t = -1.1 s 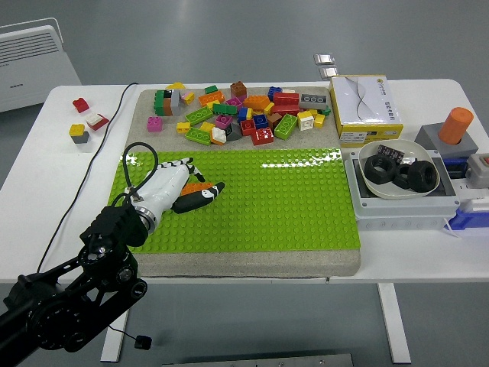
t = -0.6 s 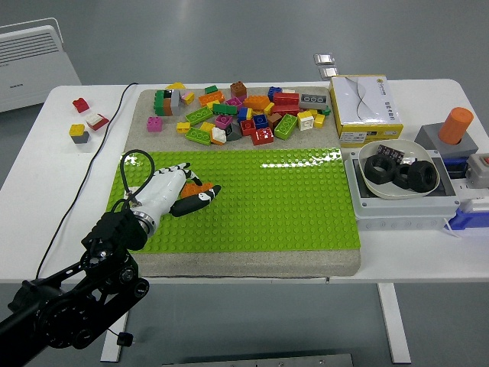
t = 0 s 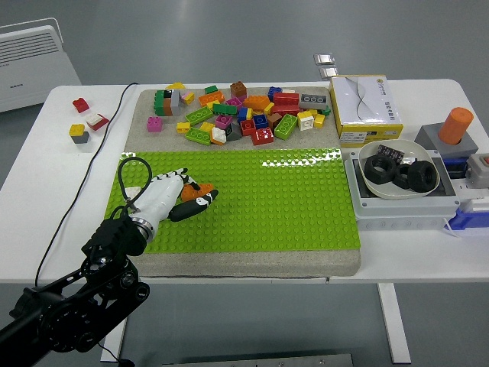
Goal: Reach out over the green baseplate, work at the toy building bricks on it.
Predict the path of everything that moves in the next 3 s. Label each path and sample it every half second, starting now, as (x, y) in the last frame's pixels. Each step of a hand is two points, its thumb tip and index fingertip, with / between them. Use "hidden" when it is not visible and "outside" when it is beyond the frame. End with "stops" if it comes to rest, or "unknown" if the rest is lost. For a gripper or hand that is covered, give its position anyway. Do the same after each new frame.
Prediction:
white and black robot hand: (216, 192)/(199, 189) (217, 195)/(200, 191) (219, 193)/(202, 188) (217, 180)/(200, 172) (172, 181)/(159, 156) (118, 211)/(122, 179) (123, 207)/(125, 177)

